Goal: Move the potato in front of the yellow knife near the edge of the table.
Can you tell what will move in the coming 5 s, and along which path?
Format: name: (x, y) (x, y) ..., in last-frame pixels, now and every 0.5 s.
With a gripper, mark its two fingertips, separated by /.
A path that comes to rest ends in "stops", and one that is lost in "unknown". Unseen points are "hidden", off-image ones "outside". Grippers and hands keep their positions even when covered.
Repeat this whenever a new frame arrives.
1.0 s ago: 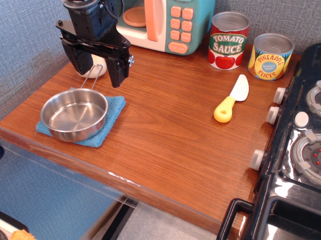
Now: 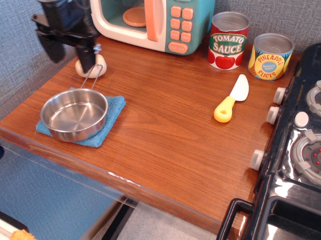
pale potato: (91, 66) (91, 66) (91, 66) (91, 66) (90, 65) (83, 50) (97, 16) (144, 89) (171, 150) (176, 158) (180, 160)
black robot gripper: (56, 61)/(87, 71) (53, 62)/(78, 73) (62, 67)/(84, 80) (68, 69)/(91, 79) (73, 70)/(97, 78) (64, 54)/(91, 64) (78, 23)/(109, 34) (121, 94)/(157, 108) (147, 154)/(181, 172) (151, 157)/(185, 175) (154, 148)/(191, 167)

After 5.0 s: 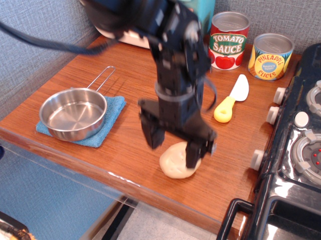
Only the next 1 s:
black robot gripper: (154, 148)/(191, 167) (133, 107)/(172, 122) (112, 91)/(149, 102)

